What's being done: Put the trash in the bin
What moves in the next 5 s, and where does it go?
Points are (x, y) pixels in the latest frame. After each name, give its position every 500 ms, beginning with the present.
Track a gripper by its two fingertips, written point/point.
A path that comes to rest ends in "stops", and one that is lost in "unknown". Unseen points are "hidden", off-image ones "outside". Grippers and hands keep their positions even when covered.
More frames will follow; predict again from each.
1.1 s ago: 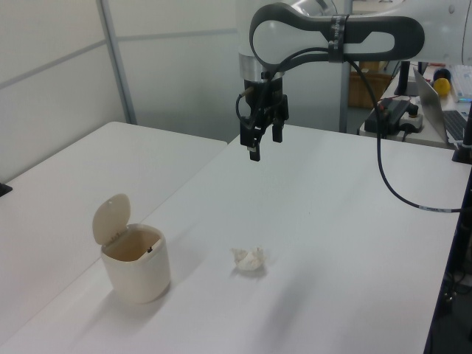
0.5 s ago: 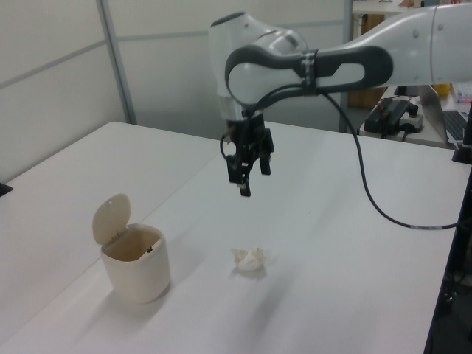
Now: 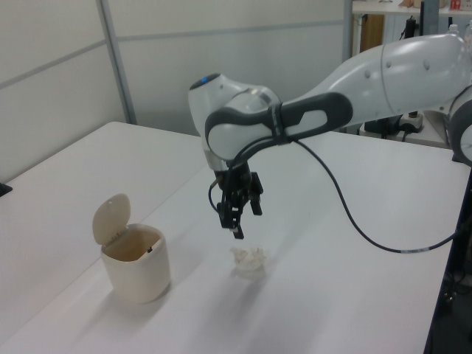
crumpled white paper: (249, 260) (249, 260) (253, 255) (266, 257) (273, 258) (272, 257) (270, 256) (268, 256) (231, 235) (160, 210) (140, 244)
gripper: (258, 215)/(240, 236) (259, 235)/(244, 257) (249, 252)/(242, 267) (244, 255)/(243, 256) (241, 236)/(237, 243) (271, 229)/(260, 250) (273, 240)/(263, 260) (268, 249)/(266, 253) (232, 227)/(232, 227) (172, 204)/(172, 205) (154, 213)/(150, 219)

